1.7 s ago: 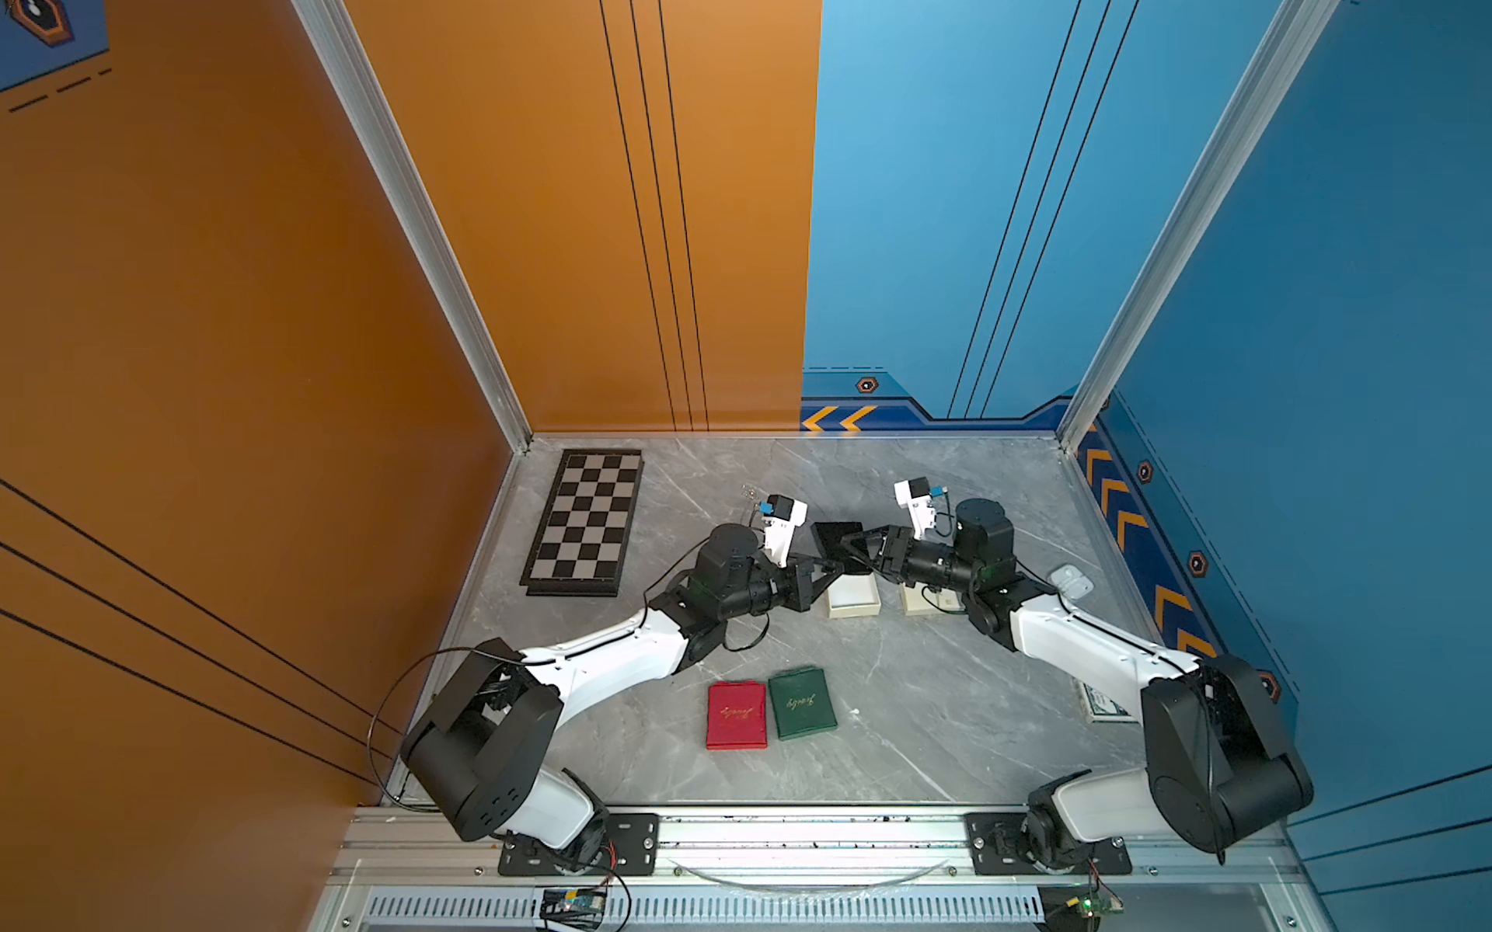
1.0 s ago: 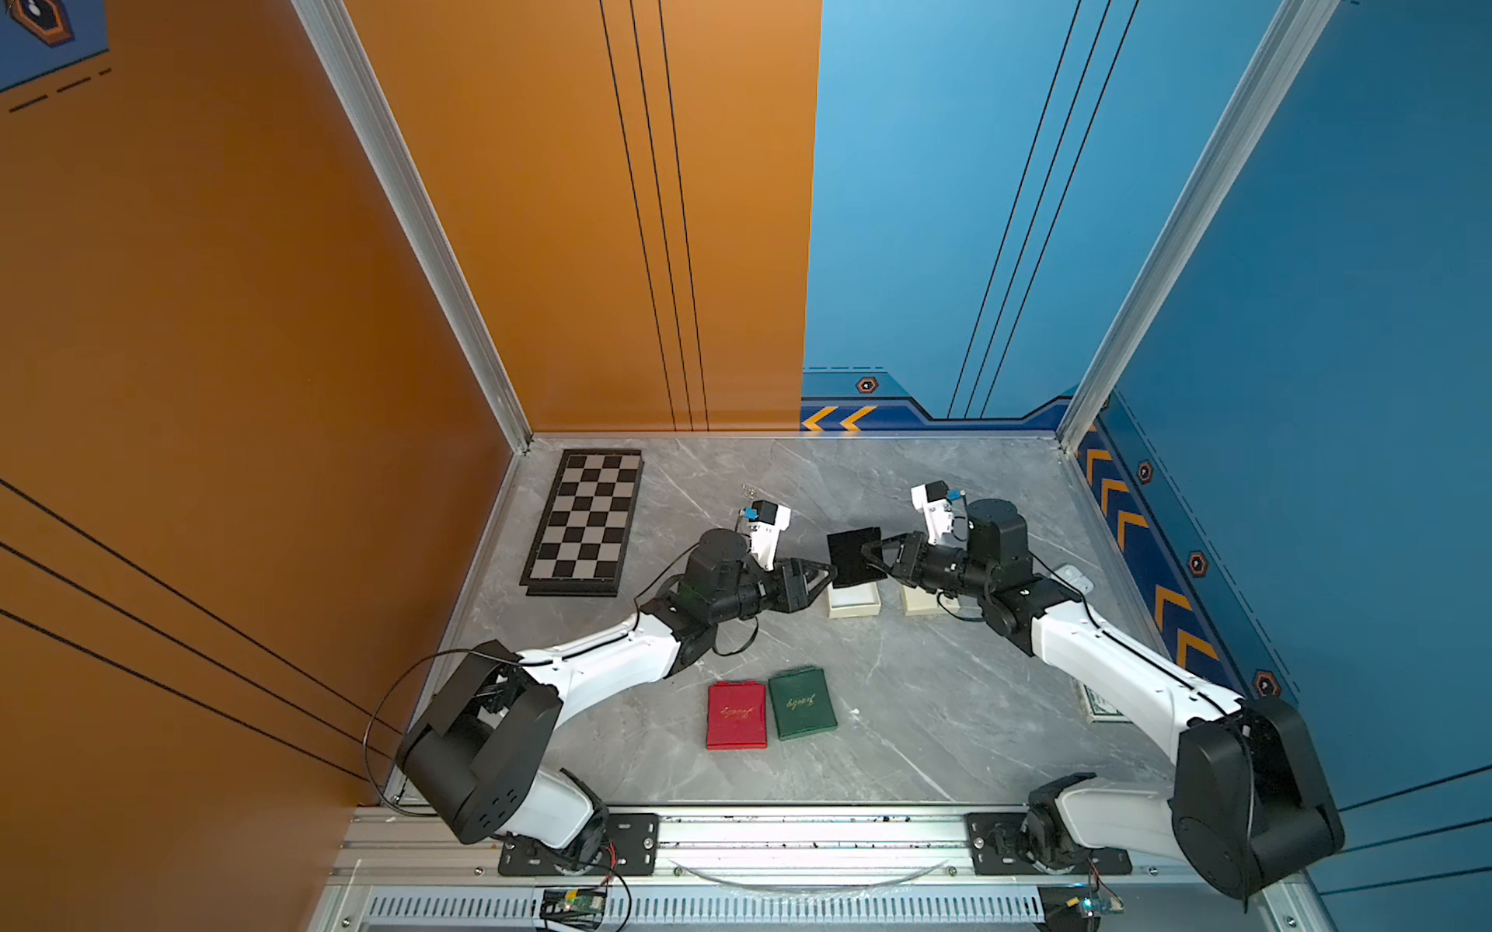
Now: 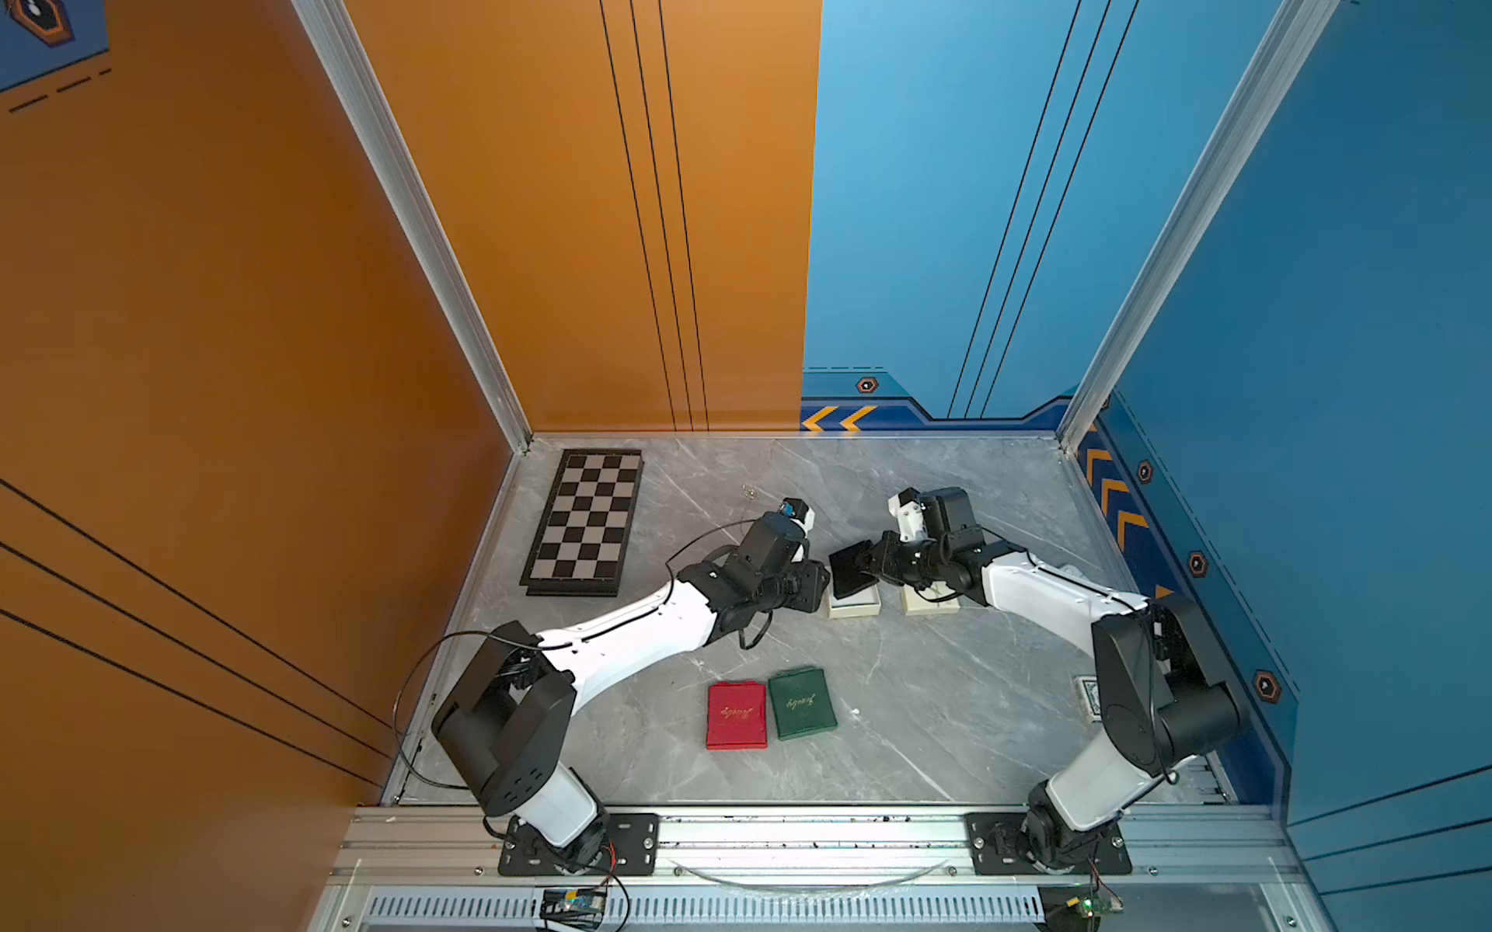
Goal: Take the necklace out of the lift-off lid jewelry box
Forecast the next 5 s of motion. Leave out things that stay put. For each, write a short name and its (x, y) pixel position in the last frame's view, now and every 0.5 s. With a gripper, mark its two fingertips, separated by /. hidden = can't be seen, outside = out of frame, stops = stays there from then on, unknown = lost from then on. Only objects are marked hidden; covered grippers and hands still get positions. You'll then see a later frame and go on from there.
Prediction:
robot's left gripper: (807, 574)/(830, 579) (815, 584)/(836, 589) (823, 588)/(842, 593) (836, 585)/(850, 589) stops

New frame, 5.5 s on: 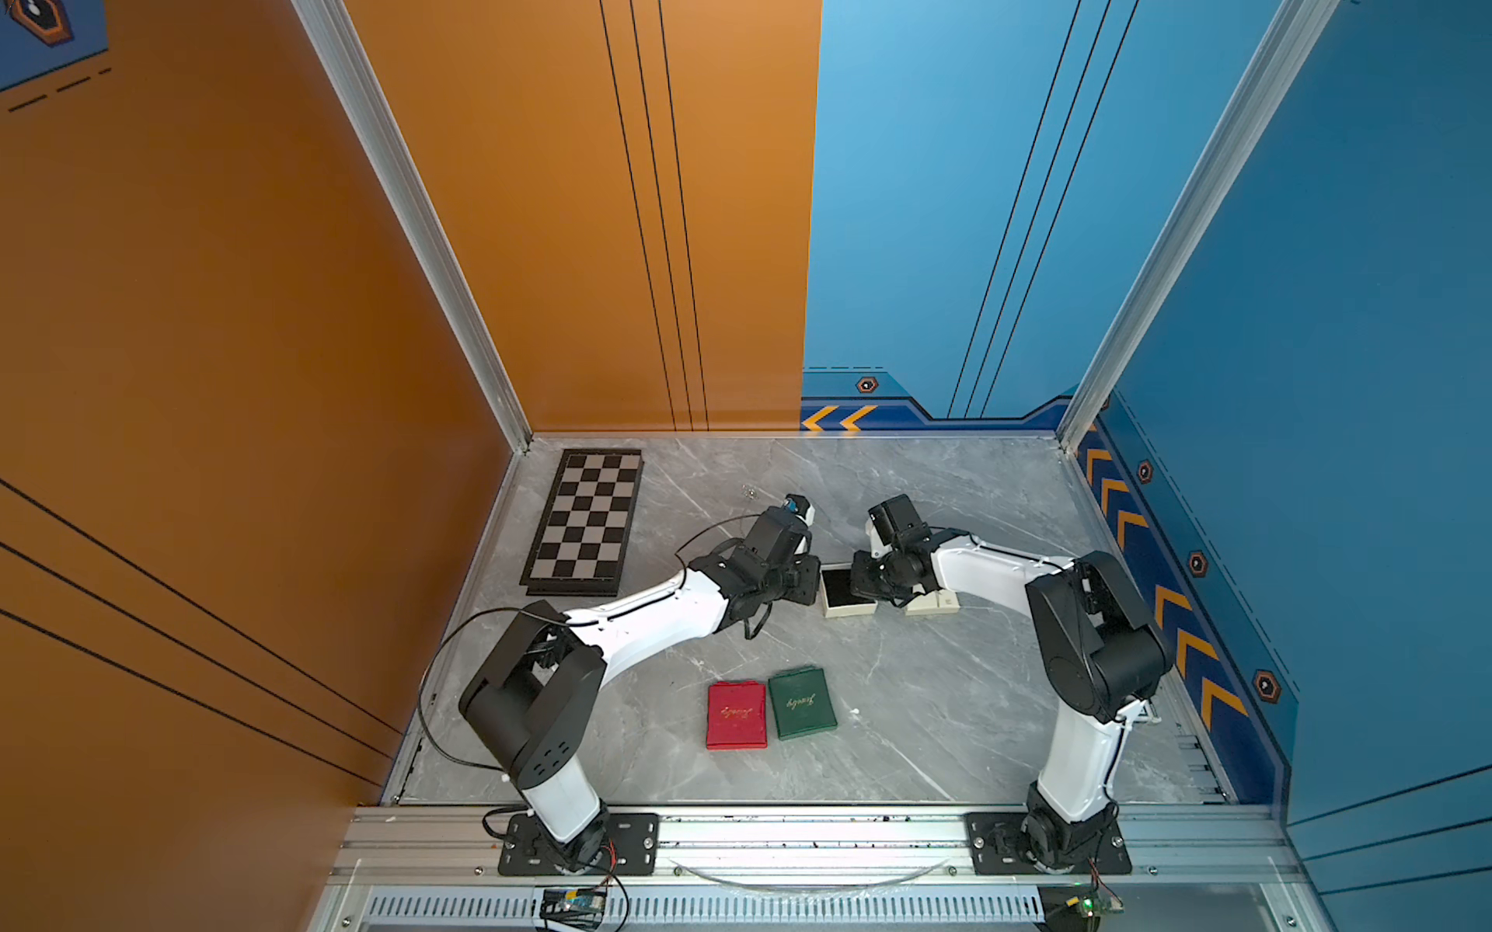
cream jewelry box lid: (928, 589) (928, 589) (928, 589) (928, 589) (928, 589) (928, 589) (925, 589) (891, 578) (862, 574) (850, 580) (849, 582)
robot's left gripper: (808, 568)/(816, 570) (773, 589)/(801, 597) (739, 588)/(785, 600) (729, 595)/(776, 607) (730, 596)/(777, 608) (732, 598)/(778, 609) stops
robot's right gripper: (854, 586)/(858, 587) (858, 564)/(871, 565) (893, 567)/(935, 568) (901, 584)/(957, 583) (904, 586)/(956, 585) (904, 588)/(954, 587) (903, 587)/(950, 587) (870, 573)/(917, 569) (835, 576)/(882, 570) stops

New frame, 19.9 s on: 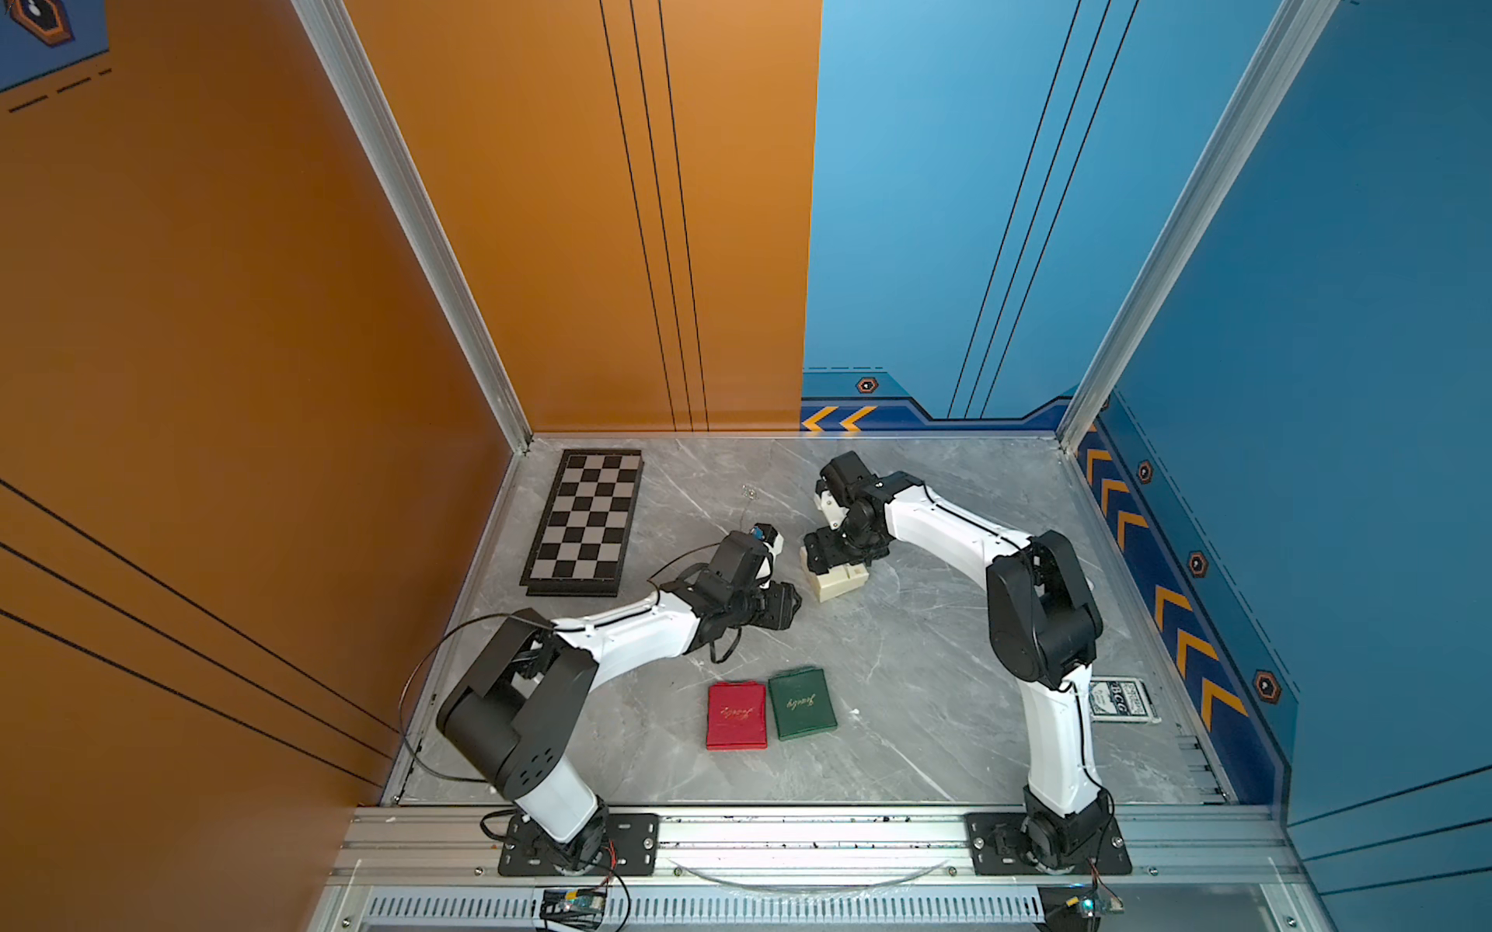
cream jewelry box base: (837, 573) (837, 573) (837, 573) (837, 573) (839, 573) (841, 574) (848, 578) (903, 577) (940, 574) (951, 580) (951, 580)
cream jewelry box lid: (837, 566) (837, 566) (837, 566) (837, 566) (839, 569) (840, 569) (847, 573) (903, 572) (940, 569) (951, 578) (951, 578)
robot's left gripper: (773, 597)/(800, 602) (796, 589)/(804, 590) (801, 578)/(808, 579) (803, 575)/(809, 576) (806, 573)/(811, 573) (803, 569)/(815, 570) (768, 582)/(786, 582) (746, 566)/(773, 568) (715, 575)/(752, 579) (696, 581)/(748, 587) (686, 590)/(742, 597)
robot's right gripper: (812, 568)/(853, 557) (813, 569)/(854, 559) (813, 569)/(854, 559) (813, 569)/(854, 559) (814, 571)/(855, 563) (819, 571)/(861, 564) (814, 577)/(858, 569) (885, 573)/(930, 571) (918, 568)/(963, 567) (925, 588)/(979, 587) (929, 565)/(986, 565)

